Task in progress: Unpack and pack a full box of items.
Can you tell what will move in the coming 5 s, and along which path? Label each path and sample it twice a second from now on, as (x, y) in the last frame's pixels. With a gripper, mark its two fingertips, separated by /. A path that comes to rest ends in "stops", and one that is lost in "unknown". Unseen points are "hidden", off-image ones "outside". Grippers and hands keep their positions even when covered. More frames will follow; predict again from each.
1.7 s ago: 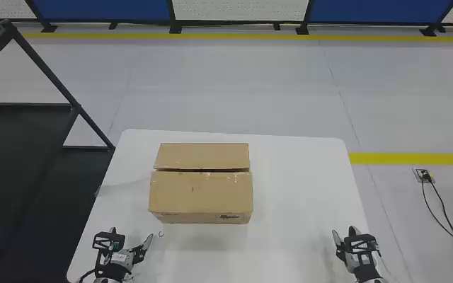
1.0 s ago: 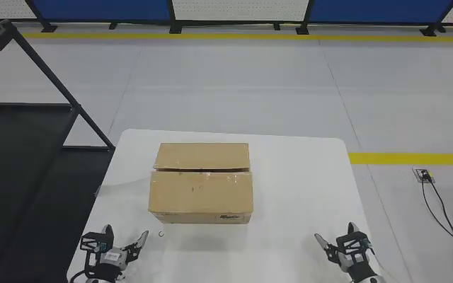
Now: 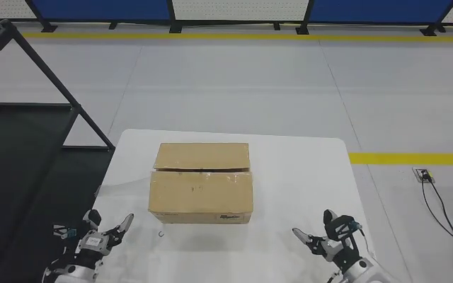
brown cardboard box: (201, 183) (201, 183) (201, 183) (201, 183) (201, 183) (201, 183) (201, 183) (202, 183) (208, 184) (214, 185) (220, 185)
robot's left gripper: (91, 211)/(134, 215) (81, 203)/(124, 205) (93, 198)/(130, 199) (99, 187)/(132, 193) (110, 188)/(142, 195) (109, 189)/(133, 192) (109, 190)/(132, 192) (109, 191)/(131, 192) (112, 193)/(135, 195) (114, 195)/(137, 198) (114, 196)/(137, 199)
robot's right gripper: (291, 231)/(328, 211) (286, 226)/(312, 206) (277, 221)/(295, 201) (274, 195)/(274, 181) (264, 196)/(268, 183) (251, 184)/(256, 176) (243, 180)/(247, 176) (243, 179)/(244, 179) (249, 181)/(249, 181) (255, 184)/(256, 183) (261, 184)/(262, 183)

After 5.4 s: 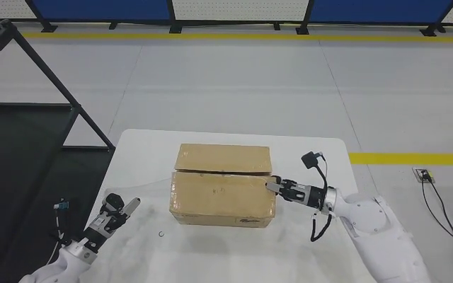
brown cardboard box: (223, 185) (224, 185) (224, 185) (224, 188) (224, 190) (223, 193) (224, 197) stops
robot's left gripper: (116, 196)/(139, 199) (116, 195)/(139, 198) (119, 196)/(142, 198) (123, 195)/(145, 197) (123, 192)/(145, 194) (135, 198)/(157, 207) (149, 209)/(174, 224) (149, 209)/(175, 223) (149, 209)/(175, 223) (151, 210)/(178, 225) (151, 211)/(178, 225)
robot's right gripper: (265, 183)/(265, 183) (268, 183)/(268, 183) (270, 186)/(275, 178) (273, 182)/(275, 176) (278, 210)/(268, 190) (269, 250)/(259, 217) (264, 258)/(255, 224) (280, 236)/(261, 211) (283, 227)/(261, 208) (267, 184)/(258, 191) (269, 172)/(258, 185)

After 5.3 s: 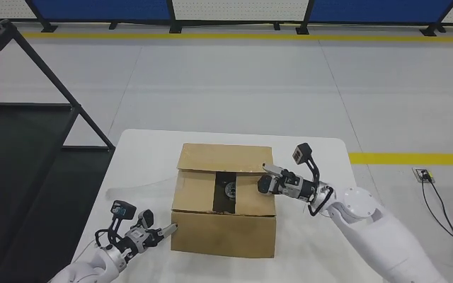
robot's left gripper: (149, 212)/(177, 225) (150, 213)/(178, 227) (149, 214)/(177, 227) (148, 214)/(176, 228) (147, 215)/(175, 228) (145, 218)/(173, 231) (148, 220)/(176, 234) (150, 220)/(178, 234) (150, 220)/(179, 232) (143, 211)/(169, 225) (130, 205)/(160, 208)
robot's right gripper: (264, 164)/(259, 183) (262, 150)/(255, 170) (263, 123)/(255, 147) (259, 105)/(254, 134) (257, 108)/(252, 138) (255, 98)/(252, 131) (249, 104)/(253, 135) (249, 107)/(255, 138) (252, 107)/(258, 139) (256, 94)/(252, 126) (230, 118)/(232, 147)

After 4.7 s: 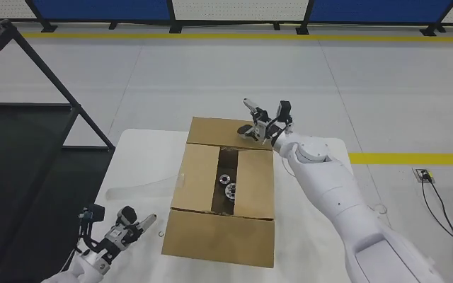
robot's left gripper: (130, 208)/(156, 216) (138, 203)/(169, 206) (149, 202)/(180, 207) (153, 204)/(183, 211) (150, 203)/(181, 209) (137, 203)/(166, 207) (124, 204)/(151, 211) (118, 198)/(147, 204) (98, 201)/(126, 206) (113, 192)/(143, 198) (114, 193)/(145, 192)
robot's right gripper: (246, 98)/(241, 130) (224, 132)/(232, 159) (216, 142)/(228, 167) (208, 150)/(224, 173) (202, 151)/(217, 173) (202, 139)/(209, 163) (199, 131)/(200, 158) (184, 129)/(190, 156) (154, 135)/(171, 158) (142, 143)/(161, 164) (138, 151)/(155, 169)

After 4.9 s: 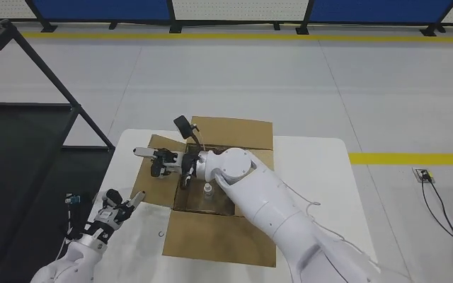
robot's left gripper: (114, 192)/(144, 192) (114, 199)/(144, 196) (111, 202)/(142, 198) (99, 200)/(131, 196) (79, 199)/(111, 198) (73, 200)/(104, 198) (72, 202)/(103, 200) (78, 203)/(109, 201) (87, 201)/(118, 204) (84, 181)/(117, 193) (132, 168)/(161, 190)
robot's right gripper: (136, 149)/(155, 167) (167, 144)/(171, 161) (177, 141)/(180, 160) (184, 140)/(185, 158) (178, 142)/(182, 164) (145, 148)/(161, 168) (132, 160)/(160, 174) (132, 162)/(161, 176) (131, 159)/(158, 172) (164, 147)/(175, 158) (212, 148)/(209, 151)

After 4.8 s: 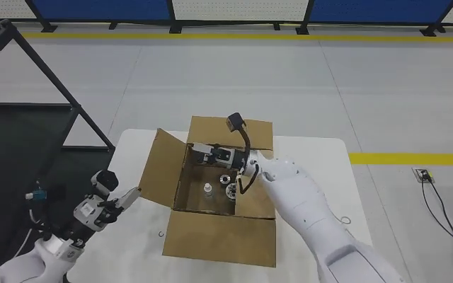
robot's left gripper: (109, 172)/(140, 191) (160, 169)/(186, 192) (164, 173)/(187, 193) (204, 171)/(225, 181) (214, 176)/(237, 181) (227, 177)/(248, 180) (237, 178)/(259, 180) (242, 171)/(261, 178) (252, 168)/(272, 181) (280, 169)/(308, 187) (293, 173)/(324, 189)
robot's right gripper: (194, 145)/(195, 152) (239, 166)/(234, 165) (241, 168)/(236, 167) (265, 198)/(252, 184) (274, 202)/(258, 186) (272, 204)/(257, 188) (276, 207)/(260, 189) (280, 209)/(263, 189) (306, 219)/(283, 193) (310, 239)/(293, 211) (305, 250)/(286, 217)

